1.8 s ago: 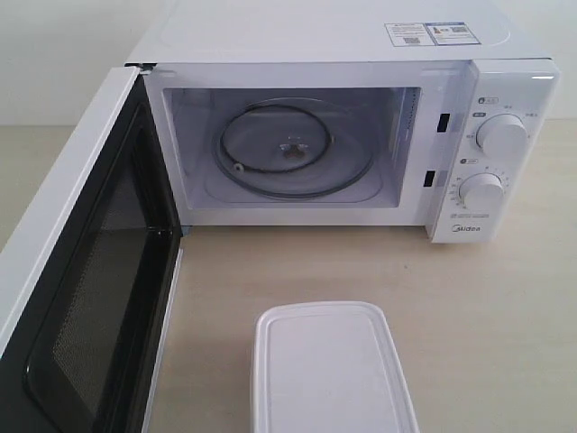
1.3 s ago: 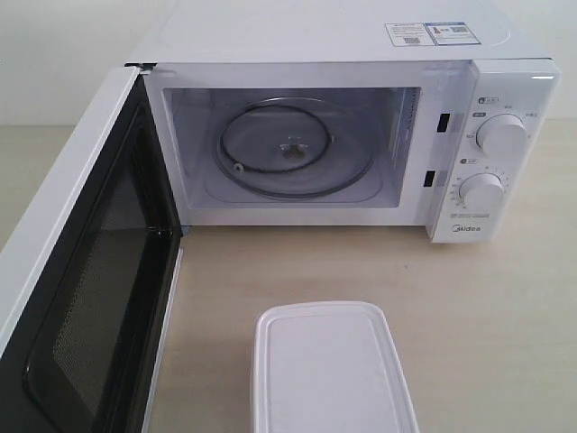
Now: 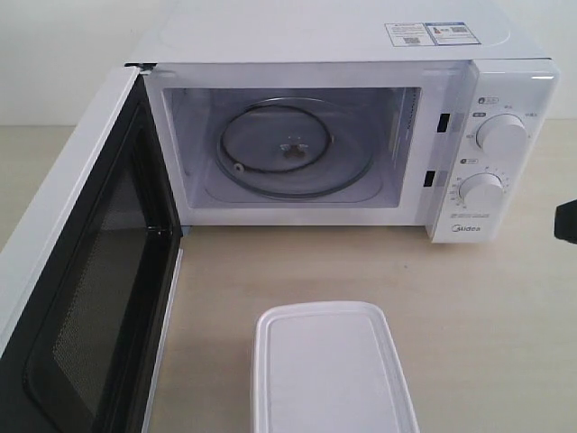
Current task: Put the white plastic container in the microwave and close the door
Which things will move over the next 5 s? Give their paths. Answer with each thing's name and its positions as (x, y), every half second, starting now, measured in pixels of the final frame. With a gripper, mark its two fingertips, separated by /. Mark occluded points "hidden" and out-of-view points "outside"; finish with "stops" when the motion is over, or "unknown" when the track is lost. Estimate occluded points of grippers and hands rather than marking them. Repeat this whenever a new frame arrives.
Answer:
white plastic container: (331, 379) (331, 379) (331, 379) (331, 379) (331, 379) (331, 379) (323, 380) (313, 380) (334, 339) (327, 304) (319, 269)
robot's right gripper: (561, 218)/(561, 218) (476, 232)/(477, 233) (422, 333)/(423, 333) (406, 354)/(434, 368) (389, 386)/(419, 397) (378, 396)/(406, 406) (376, 407)/(400, 417) (380, 405)/(388, 408) (396, 336)/(403, 339) (400, 286)/(406, 290) (389, 292)/(397, 296)

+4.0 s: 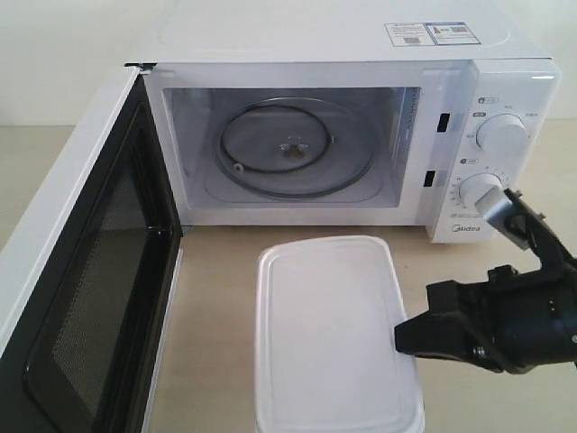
white plastic container: (334, 339) (327, 304) (319, 269) (311, 234) (312, 227) (301, 224) (277, 207) (307, 169) (286, 149) (294, 138) (296, 134)
robot's right gripper: (396, 336)/(403, 339) (400, 286)/(406, 290) (389, 292)/(397, 296) (376, 259)/(383, 265) (367, 263)/(372, 271) (349, 268)/(353, 276) (305, 231)/(308, 240) (325, 189)/(328, 198) (302, 164)/(304, 172) (307, 149)/(309, 156) (306, 137)/(309, 145)

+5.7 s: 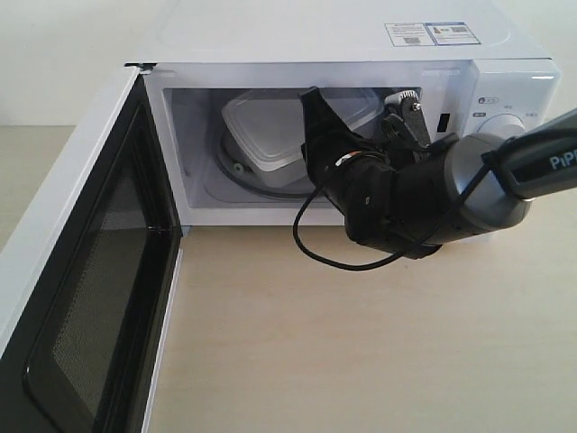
white plastic container: (299, 133) (305, 141) (305, 141) (305, 140) (308, 136) (311, 132) stops
robot's right gripper: (313, 141)/(315, 148) (309, 136)/(317, 155) (286, 180)/(304, 187) (275, 181)/(275, 181) (275, 151)/(275, 151) (252, 155)/(252, 155) (270, 280)/(270, 280) (415, 426)/(415, 425) (429, 268)/(429, 268) (532, 151)/(532, 151) outside

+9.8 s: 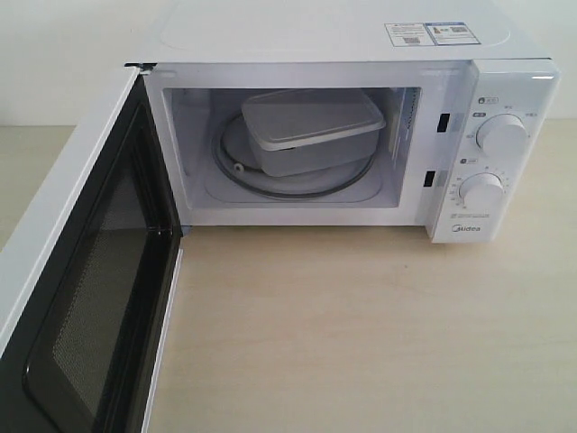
microwave door: (88, 275) (88, 275) (153, 279) (216, 276) (262, 249) (284, 228) (305, 206) (306, 188) (303, 179) (301, 170) (300, 168)
robot's left gripper: outside outside (61, 247)/(63, 249) (129, 192)/(132, 194) (154, 207)/(157, 209) (190, 177)/(193, 179) (214, 136)/(217, 136) (225, 101)/(228, 102) (223, 82)/(226, 83) outside outside

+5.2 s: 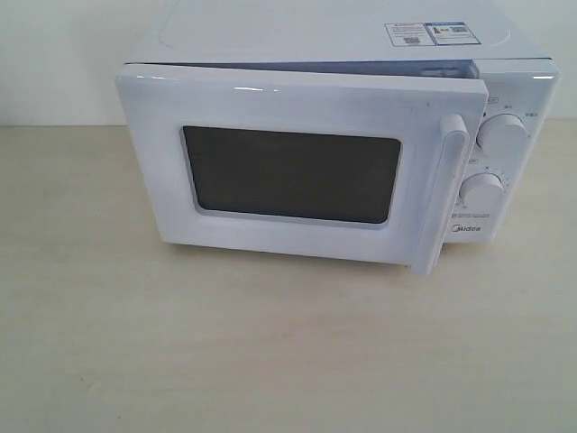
microwave door: (300, 168) (300, 168) (300, 168) (300, 168) (300, 168) (300, 168) (300, 168) (300, 167) (297, 161) (295, 156) (294, 152)
robot's right gripper: outside outside outside outside outside (547, 111)/(547, 111) (456, 121)/(456, 121) (421, 85)/(421, 85) (394, 112)/(394, 112) (388, 67)/(388, 67) (380, 78)/(380, 78)

